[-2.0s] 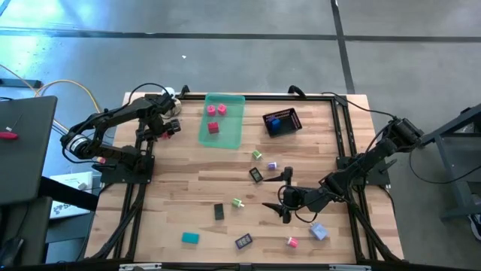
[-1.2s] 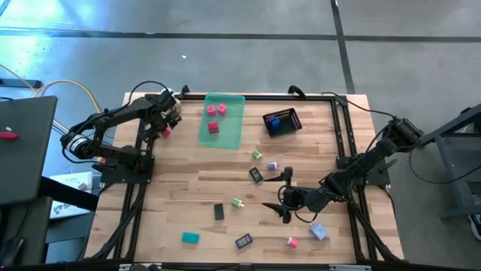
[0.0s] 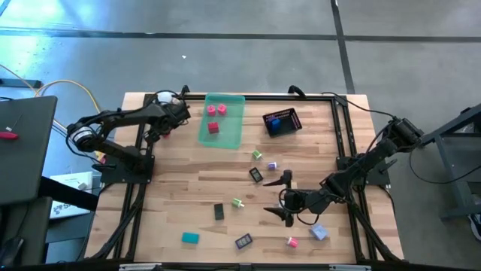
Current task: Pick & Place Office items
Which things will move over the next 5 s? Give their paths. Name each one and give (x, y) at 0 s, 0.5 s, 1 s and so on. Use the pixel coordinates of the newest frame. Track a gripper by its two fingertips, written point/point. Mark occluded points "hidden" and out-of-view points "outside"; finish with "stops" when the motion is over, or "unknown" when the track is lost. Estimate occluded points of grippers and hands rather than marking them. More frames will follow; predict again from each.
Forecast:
pink power adapter: (165, 132) hidden hidden hidden hidden hidden hidden hidden (176, 135) (200, 146) (221, 163)
robot's left gripper: (157, 133)/(168, 125) (158, 129)/(170, 122) (159, 128)/(170, 121) (157, 134)/(168, 127) (157, 137)/(168, 130) (158, 135)/(167, 130) (160, 134)/(166, 131) (160, 136)/(167, 134) (169, 138)/(176, 137) (195, 144)/(201, 147) (226, 170)/(225, 179)
robot's right gripper: (263, 208)/(263, 186) (263, 208)/(263, 186) (263, 208)/(263, 186) (264, 209)/(263, 188) (264, 209)/(263, 188) (264, 209)/(263, 188) (264, 209)/(263, 188) (264, 209)/(263, 188) (264, 209)/(263, 188) (265, 218)/(261, 195) (265, 219)/(261, 197)

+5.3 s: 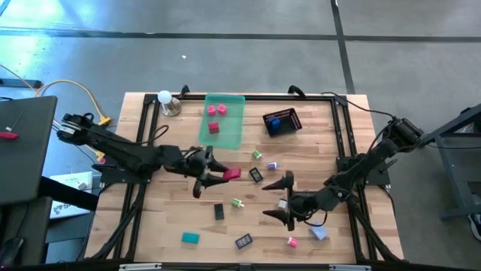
pink power adapter: (232, 174) (239, 176) (242, 181) (245, 184) (246, 186) (247, 186) (252, 189) (273, 164) hidden hidden hidden
robot's left gripper: (231, 172)/(229, 179) (238, 175)/(236, 179) (242, 180)/(240, 185) (245, 183)/(243, 188) (245, 184)/(243, 188) (246, 183)/(242, 189) (247, 174)/(241, 187) (243, 159)/(242, 173) (228, 148)/(231, 163) (218, 149)/(220, 164) (218, 149)/(220, 164)
robot's right gripper: (263, 213)/(262, 191) (256, 203)/(255, 181) (252, 197)/(249, 176) (251, 197)/(248, 182) (250, 190)/(249, 187) (250, 191)/(250, 188) (255, 190)/(255, 187) (275, 165)/(276, 162) (291, 129)/(293, 127) (291, 113)/(293, 111) (287, 113)/(289, 112)

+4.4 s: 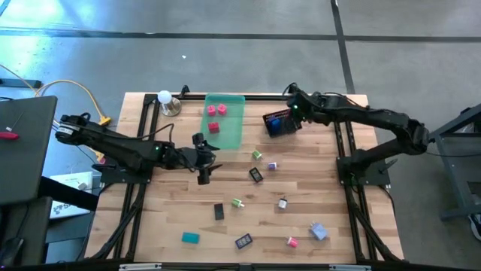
robot's right gripper: (291, 112)/(293, 111) (289, 113)/(291, 111) (285, 116)/(287, 115) (284, 115)/(286, 114) (291, 119)/(292, 118) (285, 127)/(285, 125) (280, 130)/(280, 128) (275, 134)/(274, 132) (273, 134)/(273, 132) stops

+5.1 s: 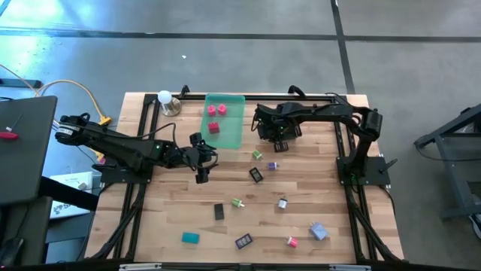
robot's right gripper: (272, 137)/(272, 135) (272, 137)/(272, 134) (271, 137)/(271, 134) (271, 137)/(271, 134) (270, 136)/(270, 133) (270, 138)/(269, 131) (267, 136)/(266, 129) (264, 135)/(264, 128) (281, 175)/(283, 168) (290, 195)/(291, 188) (288, 199)/(291, 186)

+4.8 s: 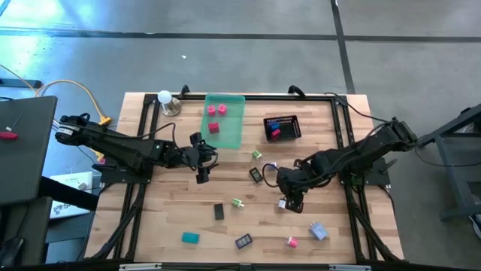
light blue charger: (319, 231) hidden hidden hidden (319, 231) (318, 231) (317, 230) hidden (278, 215) (265, 210) (254, 206)
robot's left gripper: (217, 149)/(219, 163) (217, 150)/(220, 164) (219, 150)/(222, 164) (220, 151)/(223, 165) (222, 150)/(225, 165) (223, 150)/(226, 165) (224, 150)/(226, 164) (226, 153)/(227, 168) (232, 175)/(227, 186) (239, 182)/(236, 188) (241, 171)/(240, 182)
robot's right gripper: (287, 197)/(289, 188) (293, 207)/(300, 189) (312, 224)/(323, 210) (316, 233)/(327, 220) (318, 239)/(327, 224) (316, 237)/(325, 222) (320, 235)/(327, 223) (316, 232)/(320, 223) (287, 224)/(287, 214) (264, 218)/(260, 210) (256, 214)/(251, 205)

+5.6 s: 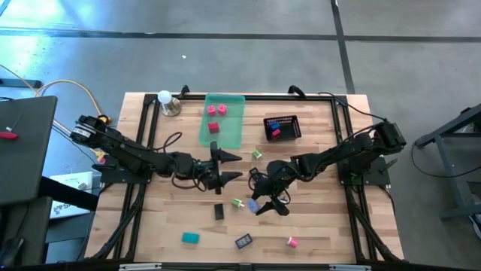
light blue charger: (254, 206) (254, 206) (254, 205) (255, 205) (255, 205) (254, 203) (254, 204) (254, 204) hidden hidden (218, 135)
robot's left gripper: (242, 159)/(243, 174) (241, 188)/(236, 197) (251, 200)/(241, 208) (262, 199)/(251, 206) (262, 204)/(251, 211) (262, 202)/(253, 208) (260, 203)/(255, 206) (258, 205)/(253, 208) (242, 180)/(238, 186) (229, 132)/(228, 138) (219, 131)/(219, 137)
robot's right gripper: (255, 214)/(250, 205) (255, 213)/(250, 205) (255, 213)/(250, 204) (256, 213)/(251, 204) (257, 212)/(251, 204) (256, 211)/(251, 202) (256, 210)/(251, 202) (260, 210)/(252, 192) (262, 199)/(260, 181) (264, 206)/(262, 187) (264, 206)/(262, 187)

